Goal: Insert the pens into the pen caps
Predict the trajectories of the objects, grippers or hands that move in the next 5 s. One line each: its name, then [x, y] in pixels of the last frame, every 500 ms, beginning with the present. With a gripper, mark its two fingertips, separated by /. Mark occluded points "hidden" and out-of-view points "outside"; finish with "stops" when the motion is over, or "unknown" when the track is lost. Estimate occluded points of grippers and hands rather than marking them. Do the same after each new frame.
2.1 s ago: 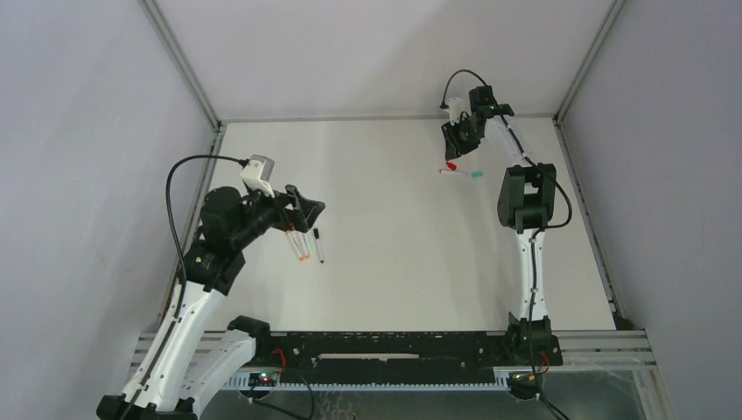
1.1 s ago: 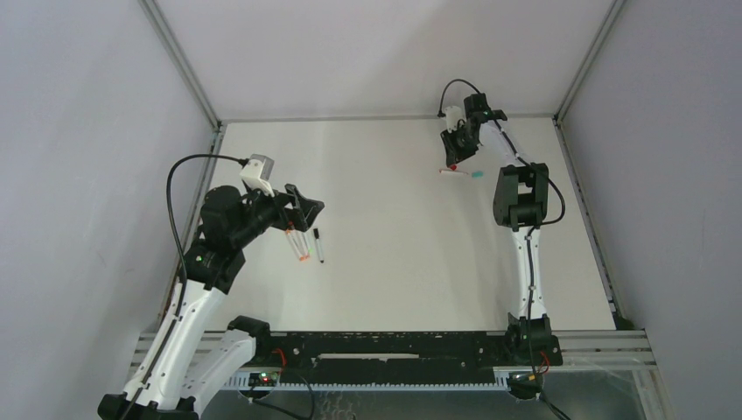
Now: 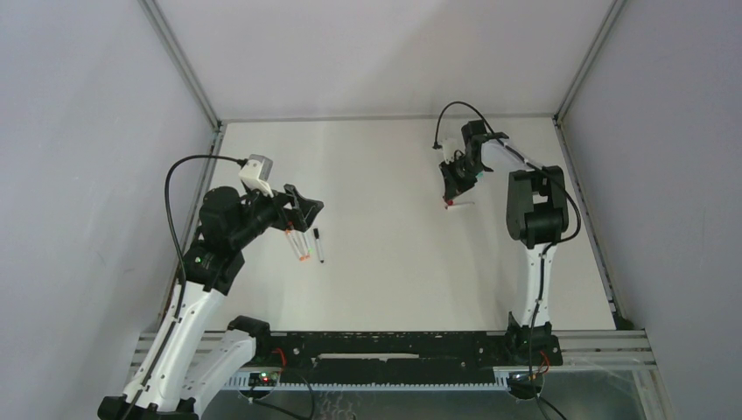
white pen with red tip: [460, 205] [470, 231] [480, 248] [486, 258] [486, 258] [477, 247] [462, 227] [462, 224] [465, 226] [451, 229] [439, 235]
robot's left gripper: [293, 196]/[322, 203] [292, 195]/[321, 202] [291, 195]/[320, 202] [291, 195]/[320, 202] [290, 195]/[320, 202] [292, 194]/[320, 202] [320, 203]/[339, 208] [365, 236]/[384, 236] [387, 240]/[405, 241] [405, 228]/[418, 235] [399, 225]/[413, 239]
robot's right gripper: [447, 199]/[449, 198] [444, 214]/[454, 207] [490, 229]/[494, 209] [494, 266]/[488, 250] [491, 264]/[490, 262] [480, 262]/[480, 262] [465, 233]/[465, 233] [469, 219]/[469, 219] [469, 228]/[469, 228] [449, 224]/[449, 224] [442, 239]/[442, 239]

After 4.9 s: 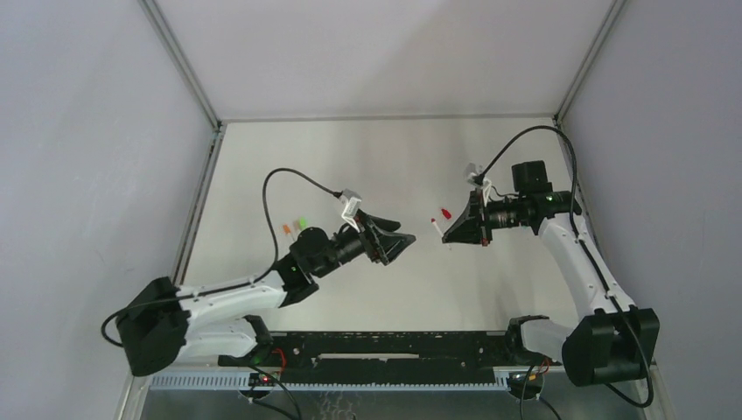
white pen with red tip: [439, 232] [438, 252] [436, 272] [436, 273] [435, 275] [435, 273] [434, 262] [424, 231] [421, 209] [425, 209] [429, 212]
robot's left gripper: [401, 225]/[414, 238] [389, 237]/[400, 274] [420, 263]/[422, 288] [424, 271]/[425, 287] [427, 272]/[428, 283] [428, 275]/[429, 279] [424, 270]/[424, 270] [397, 230]/[397, 230] [415, 215]/[415, 215] [422, 213]/[422, 213] [422, 213]/[431, 221]
robot's right gripper: [443, 237]/[443, 237] [436, 269]/[436, 269] [436, 275]/[436, 275] [436, 276]/[436, 276] [435, 277]/[435, 277] [435, 277]/[435, 277] [440, 274]/[438, 251] [444, 239]/[444, 213] [433, 195]/[436, 202] [432, 195]/[432, 199] [433, 197]/[433, 197]

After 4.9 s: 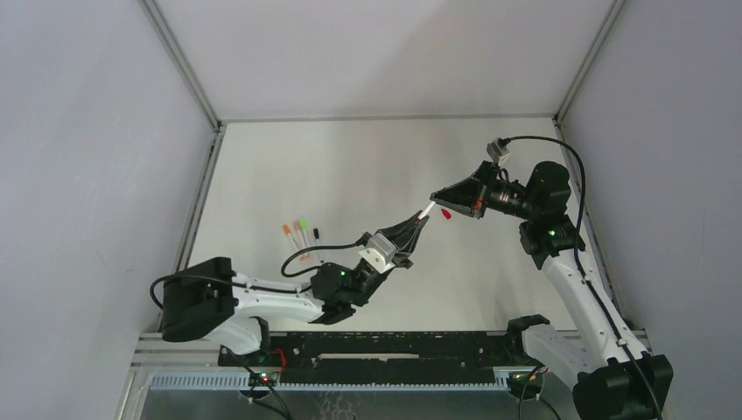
white pen with red tip: [428, 209] [437, 232] [443, 253] [443, 257] [444, 253] [443, 242] [445, 240] [449, 236] [456, 243] [458, 248] [457, 249]
robot's left gripper: [424, 215]/[426, 216] [413, 238]/[431, 269] [429, 260]/[439, 276] [444, 267]/[446, 270] [450, 263]/[450, 263] [451, 256]/[451, 256] [451, 254]/[451, 255] [416, 253]/[428, 269] [386, 251]/[401, 266] [378, 251]/[395, 267] [378, 251]/[395, 267]
robot's right gripper: [432, 197]/[432, 197] [443, 211]/[443, 211] [442, 246]/[442, 246] [440, 252]/[440, 252] [439, 256]/[438, 247] [436, 249]/[435, 242] [436, 239]/[436, 238] [442, 227]/[442, 227] [454, 250]/[454, 250] stops

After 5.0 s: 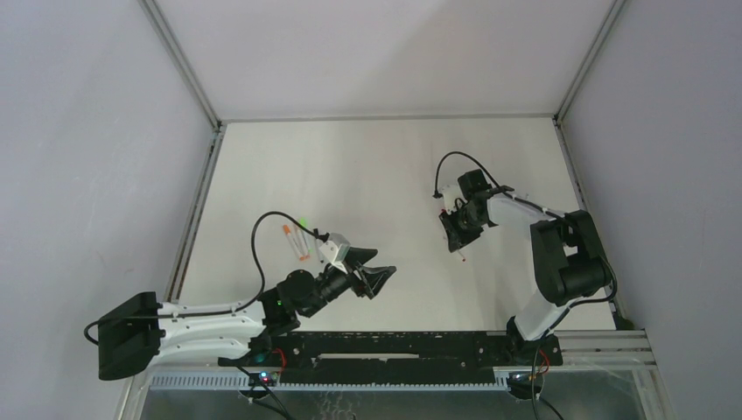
red pen cap: [446, 213] [446, 213] hidden [446, 213] [444, 213] [427, 229] hidden hidden hidden [402, 266] [402, 266]
robot's left gripper: [378, 251]/[394, 267] [370, 249]/[389, 267] [366, 251]/[386, 268] [365, 249]/[385, 266] [365, 248]/[385, 265] [352, 246]/[371, 262] [343, 252]/[362, 264] [340, 254]/[360, 264] [341, 258]/[365, 268] [363, 248]/[387, 256] [392, 248]/[410, 256]
robot's right gripper: [450, 249]/[456, 246] [448, 230]/[459, 223] [444, 222]/[455, 216] [444, 214]/[452, 210] [446, 216]/[448, 215] [433, 227]/[433, 227] [418, 263]/[417, 263] [408, 267]/[401, 262] [413, 253]/[406, 242] [437, 236]/[448, 217] [449, 223]/[462, 214]

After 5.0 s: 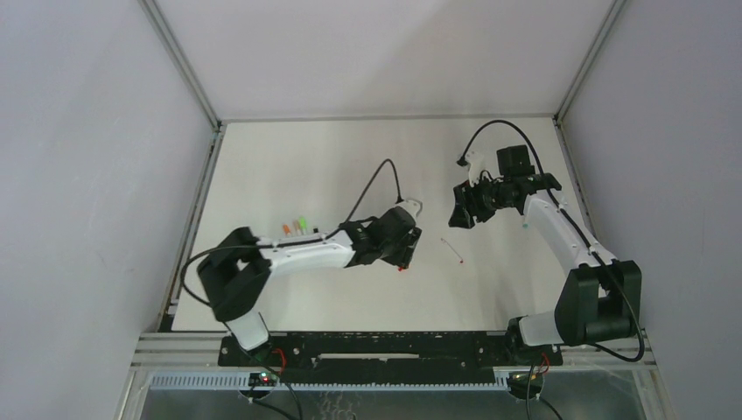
red pen cap: [402, 266] [402, 266] [401, 266] hidden [389, 254] [384, 253] [382, 251] [380, 245] [384, 231] [388, 205] [415, 209]
white pen with red tip: [451, 251] [451, 251] [451, 251] [451, 251] [451, 251] [451, 251] [452, 250] [451, 243] [442, 230] [429, 238] [430, 246]
robot's left gripper: [393, 250]/[410, 258] [402, 257]/[412, 262] [404, 261]/[408, 264] [402, 264]/[402, 264] [391, 248]/[391, 248] [387, 246]/[387, 246] [384, 243]/[384, 243] [379, 240]/[379, 240] [380, 224]/[380, 224] [384, 198]/[384, 198] [412, 203]/[412, 203]
robot's right gripper: [449, 223]/[462, 214] [449, 223]/[462, 215] [449, 223]/[462, 215] [449, 223]/[460, 215] [446, 241]/[455, 234] [448, 253]/[457, 246] [451, 253]/[455, 249] [452, 252]/[452, 252] [442, 223]/[442, 223] [429, 243]/[429, 243] [429, 247]/[429, 247]

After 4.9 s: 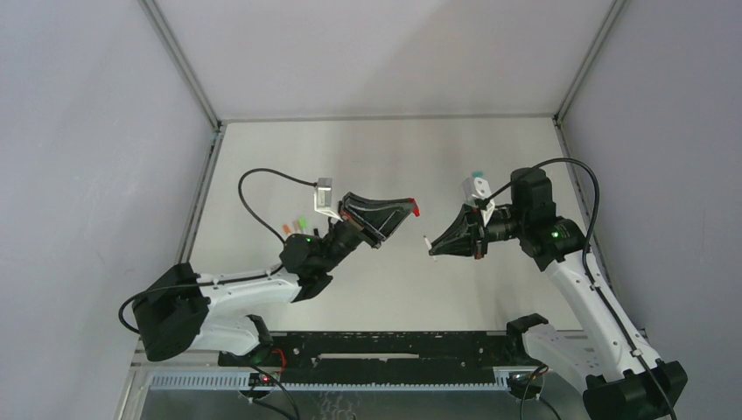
robot's left gripper: [411, 203]/[411, 203] [414, 206]/[414, 206] [418, 209]/[418, 209] [419, 210]/[419, 210] [427, 213]/[427, 213] [425, 214]/[426, 216] [418, 220]/[424, 232] [424, 228]/[427, 234] [427, 231]/[429, 237] [431, 230]/[432, 234] [432, 231]/[432, 231]

